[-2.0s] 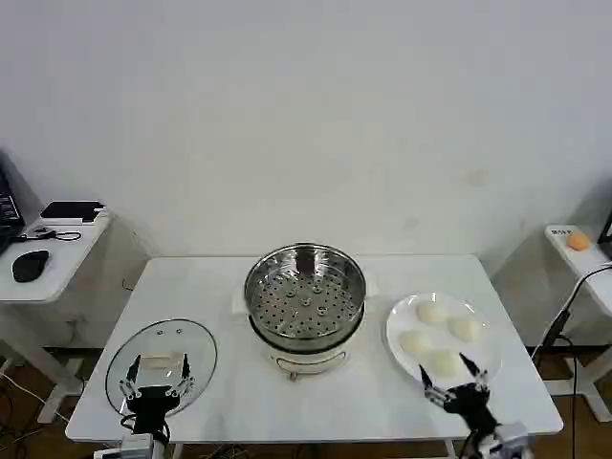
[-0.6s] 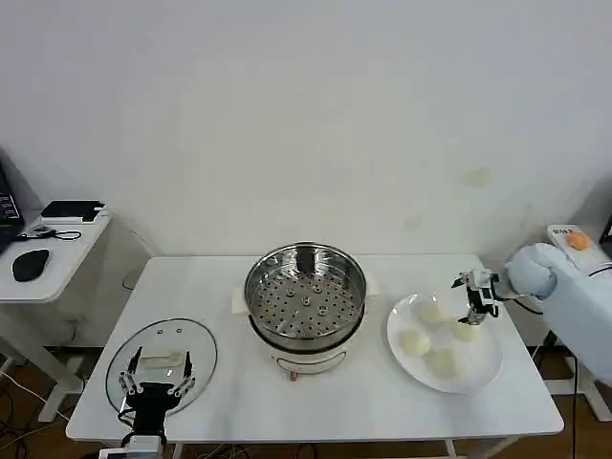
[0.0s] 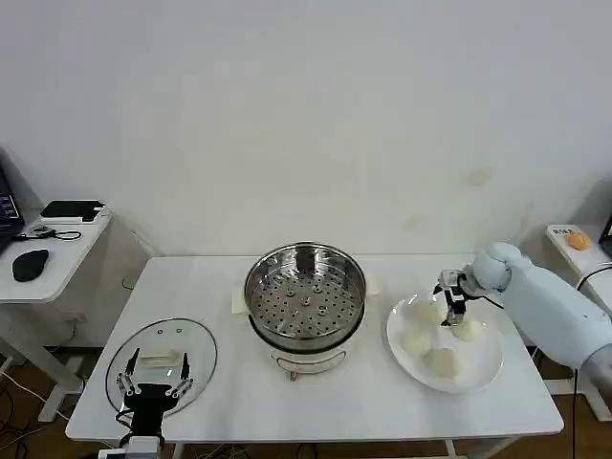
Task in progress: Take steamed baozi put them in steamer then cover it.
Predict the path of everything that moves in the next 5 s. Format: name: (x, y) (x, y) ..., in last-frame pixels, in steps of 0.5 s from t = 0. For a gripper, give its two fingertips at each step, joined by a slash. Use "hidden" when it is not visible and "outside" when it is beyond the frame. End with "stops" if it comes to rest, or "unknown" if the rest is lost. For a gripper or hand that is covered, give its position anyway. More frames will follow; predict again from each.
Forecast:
white baozi: (430, 312) (429, 312) (429, 309) (428, 306) (391, 282) (345, 253) (319, 251) (306, 267) (303, 269) stops
robot's left gripper: (146, 345)/(187, 349) (146, 346)/(187, 350) (146, 345)/(188, 349) (146, 347)/(188, 351) (143, 342)/(185, 347) (143, 336)/(184, 341) (133, 335)/(175, 339) (128, 335)/(170, 338) (124, 334)/(167, 337) (123, 330)/(166, 334) (118, 314)/(162, 319)
robot's right gripper: (434, 327)/(428, 301) (430, 324)/(425, 299) (430, 325)/(426, 305) (431, 310)/(426, 289) (393, 256)/(386, 233) (327, 258)/(314, 236) (313, 274)/(295, 258) (312, 279)/(293, 267) (313, 281)/(288, 268) (317, 263)/(293, 244) (383, 264)/(366, 236)

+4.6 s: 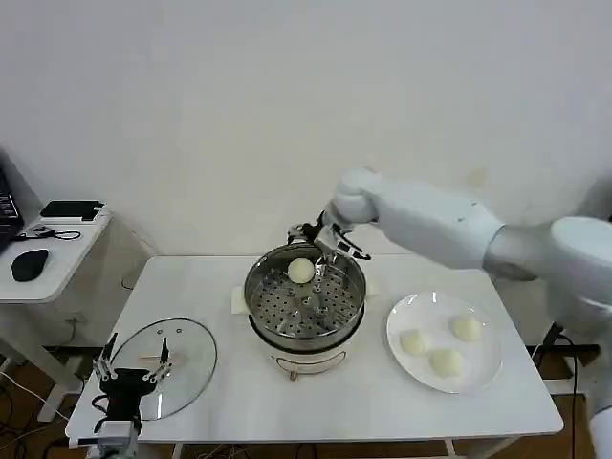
white baozi: (414, 341) (414, 341) (414, 341) (414, 341) (414, 341) (414, 340) (415, 313) (385, 272) (306, 252) (295, 268) (284, 284)
robot's left gripper: (121, 327)/(164, 331) (120, 312)/(163, 318) (123, 309)/(166, 315) (119, 310)/(162, 316) (115, 311)/(159, 316) (114, 311)/(158, 316) (113, 309)/(157, 315) (112, 307)/(156, 312) (105, 305)/(150, 310) stops
robot's right gripper: (323, 256)/(300, 234) (398, 274)/(382, 245) (428, 326)/(417, 295) (425, 352)/(415, 322) (415, 359)/(407, 331) (413, 356)/(406, 334) (419, 316)/(414, 293) (362, 260)/(358, 235) (287, 281)/(286, 257) (270, 305)/(269, 282) (269, 315)/(268, 286)

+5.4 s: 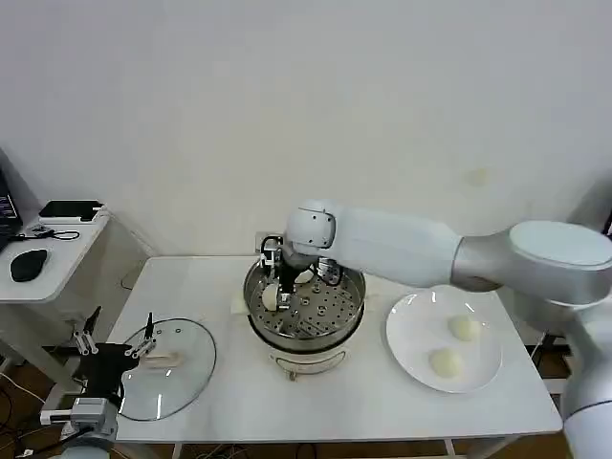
white baozi: (444, 361) (444, 361) (444, 361) (444, 361) (444, 361) (446, 361) (430, 324) (403, 262) (327, 266) (304, 304) (307, 317)
robot's right gripper: (283, 302)/(281, 272) (357, 289)/(350, 257) (431, 328)/(422, 296) (456, 368)/(445, 336) (450, 381)/(440, 351) (448, 381)/(440, 355) (442, 330)/(436, 307) (381, 271)/(372, 247) (319, 296)/(304, 275) (313, 323)/(294, 305) (317, 335)/(295, 320)

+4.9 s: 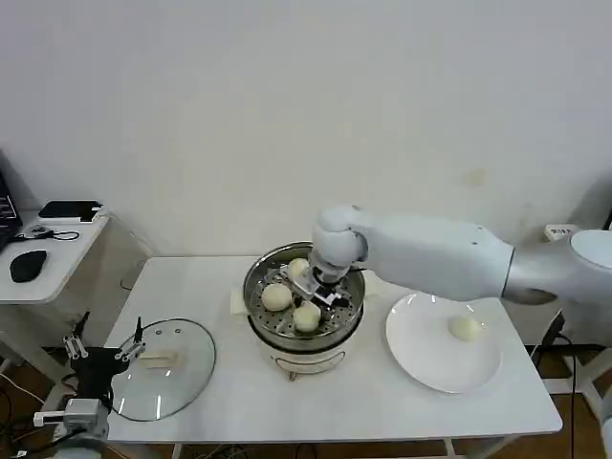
white baozi: (465, 328) (465, 328) (465, 328) (465, 328) (465, 328) (465, 328) (465, 328) (460, 326) (458, 304) (402, 254) (354, 267)
robot's left gripper: (94, 308)/(140, 313) (94, 308)/(139, 312) (97, 303)/(142, 308) (103, 298)/(147, 303) (106, 300)/(149, 306) (104, 305)/(147, 310) (104, 306)/(147, 311) (104, 306)/(147, 312) (101, 304)/(145, 310) (101, 301)/(145, 306) (98, 300)/(143, 305)
robot's right gripper: (318, 334)/(296, 319) (320, 334)/(292, 315) (329, 291)/(307, 266) (403, 289)/(390, 260) (459, 324)/(451, 294) (466, 339)/(460, 311) (460, 343)/(455, 316) (463, 342)/(459, 319) (449, 308)/(445, 285) (384, 269)/(381, 243) (324, 284)/(322, 258)

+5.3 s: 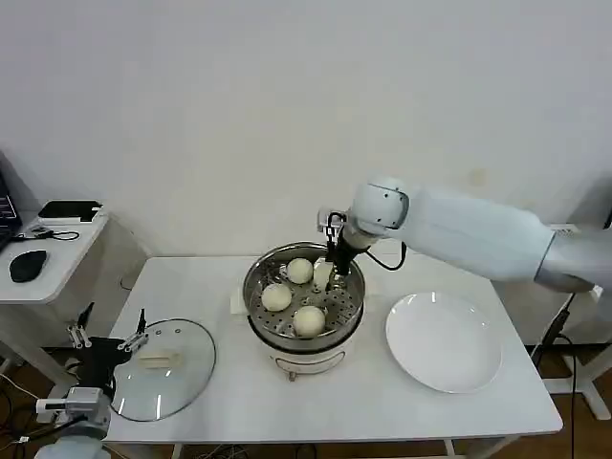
white baozi: (325, 274) (332, 286) stops
robot's left gripper: (99, 300)/(143, 305) (101, 301)/(145, 306) (100, 301)/(144, 306) (100, 302)/(144, 306) (104, 304)/(147, 308) (112, 305)/(154, 311) (122, 311)/(157, 325) (138, 334)/(155, 356) (155, 344)/(163, 367) (154, 336)/(160, 358) (159, 339)/(159, 339)
robot's right gripper: (323, 295)/(323, 270) (328, 303)/(328, 279) (327, 303)/(327, 274) (323, 288)/(323, 257) (304, 264)/(313, 232) (333, 250)/(360, 227) (403, 283)/(437, 272) (429, 315)/(464, 309) (437, 331)/(472, 326) (435, 340)/(469, 335) (432, 341)/(467, 337)

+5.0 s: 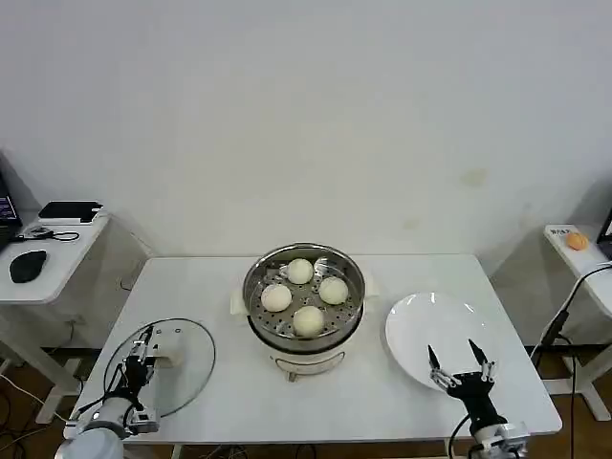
round glass lid: (160, 368) (153, 363) (146, 354) (149, 321) (177, 296) (214, 283) (250, 277) (281, 280) (299, 288) (304, 291) (305, 292)
robot's left gripper: (159, 339)/(159, 339) (159, 337)/(159, 337) (148, 324)/(148, 324) (152, 289)/(152, 289) (179, 264)/(179, 264) (218, 250)/(218, 250) (255, 242)/(255, 242) (288, 247)/(288, 247) (307, 255)/(307, 255) (311, 258)/(311, 258) (313, 247)/(315, 272)
robot's right gripper: (432, 341)/(467, 337) (428, 342)/(463, 337) (426, 342)/(460, 337) (422, 343)/(456, 337) (416, 349)/(451, 342) (413, 351)/(447, 344) (404, 355)/(438, 347) (403, 358)/(436, 349) (400, 359)/(433, 351) (397, 361)/(430, 352) (394, 362)/(427, 352)

